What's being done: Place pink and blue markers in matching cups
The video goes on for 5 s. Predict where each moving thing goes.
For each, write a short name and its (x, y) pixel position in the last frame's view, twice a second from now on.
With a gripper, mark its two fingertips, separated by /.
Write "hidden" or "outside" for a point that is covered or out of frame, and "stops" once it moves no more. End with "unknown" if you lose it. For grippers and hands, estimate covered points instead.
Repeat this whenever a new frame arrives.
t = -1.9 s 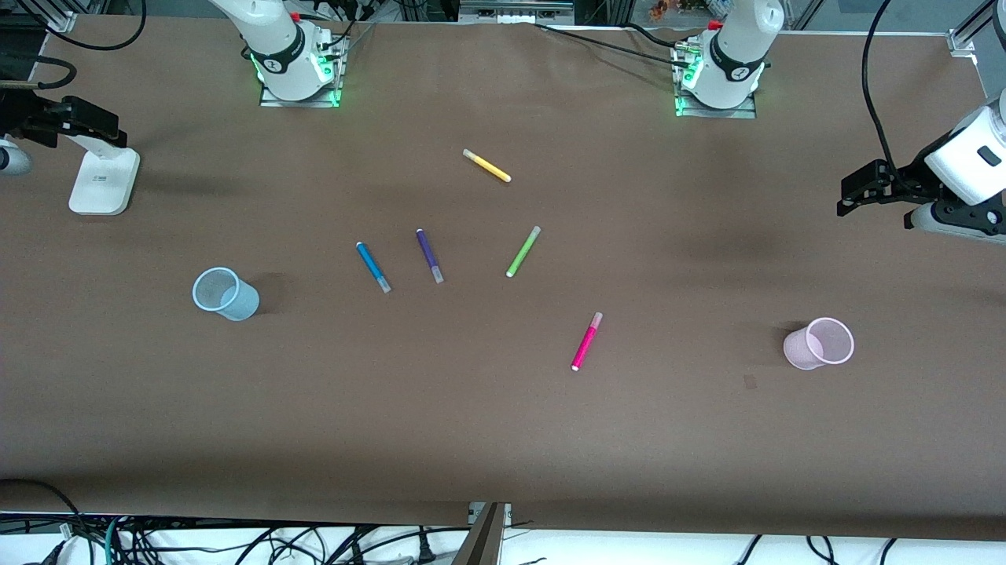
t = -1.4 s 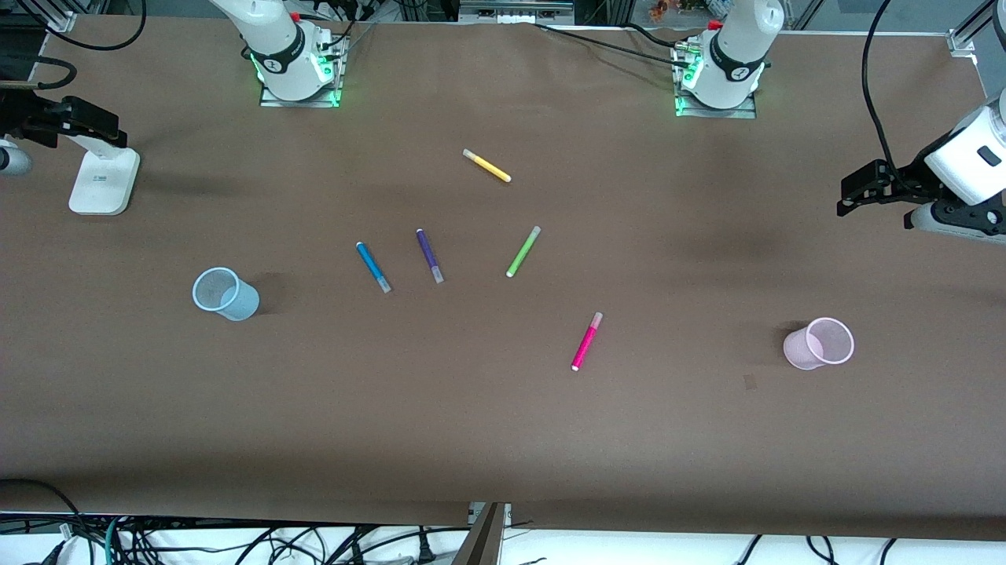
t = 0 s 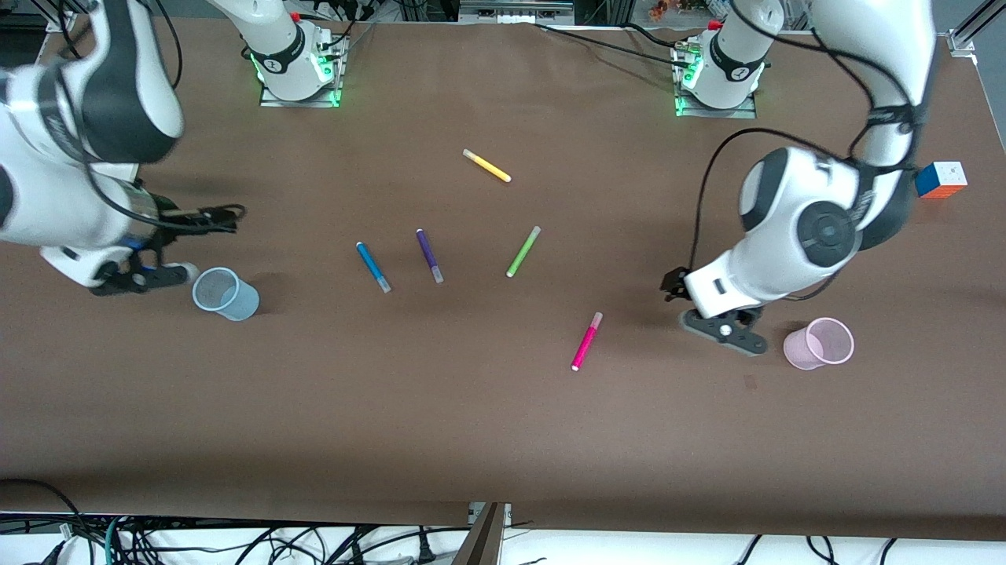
pink marker: (586, 341) (586, 341) (586, 341) (601, 336) (636, 325) (672, 314) (692, 308) hidden hidden hidden hidden
robot's left gripper: (671, 296)/(717, 315) (607, 301)/(647, 320) (587, 316)/(625, 335) (583, 317)/(614, 330) (592, 320)/(599, 323) (633, 302)/(641, 305) (769, 271)/(778, 276) (889, 281)/(897, 288) (908, 306)/(914, 315) (888, 318)/(894, 325) (871, 316)/(885, 335)
robot's right gripper: (174, 234)/(228, 227) (250, 274)/(299, 262) (303, 291)/(346, 277) (339, 293)/(379, 276) (355, 296)/(392, 279) (360, 295)/(397, 277) (368, 292)/(393, 280) (376, 288)/(383, 285) (362, 297)/(369, 293) (295, 303)/(301, 297) (263, 305)/(267, 297)

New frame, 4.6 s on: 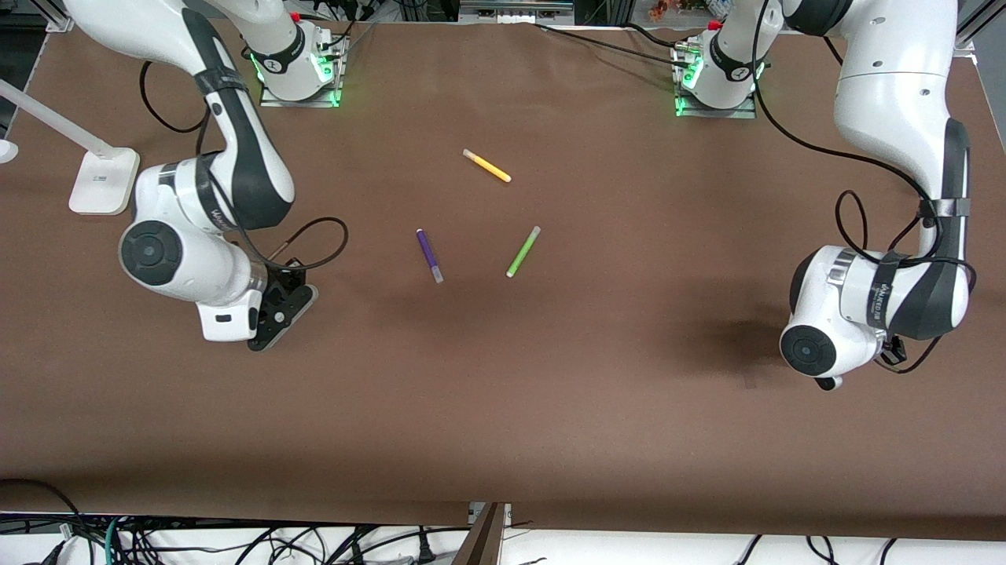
robot's left gripper: (886, 318)/(892, 326) (870, 314)/(887, 338) (844, 309)/(890, 347) (805, 274)/(866, 293) (817, 241)/(882, 257) (809, 228)/(871, 241) (816, 227)/(875, 241) (835, 224)/(895, 239) stops
robot's right gripper: (292, 304)/(297, 297) (255, 305)/(258, 298) (236, 303)/(238, 295) (235, 297)/(235, 289) (231, 291)/(232, 281) (220, 308)/(224, 265) (191, 306)/(205, 262) (164, 289)/(194, 258) (141, 248)/(193, 236) (114, 183)/(173, 181) (62, 150)/(128, 152)

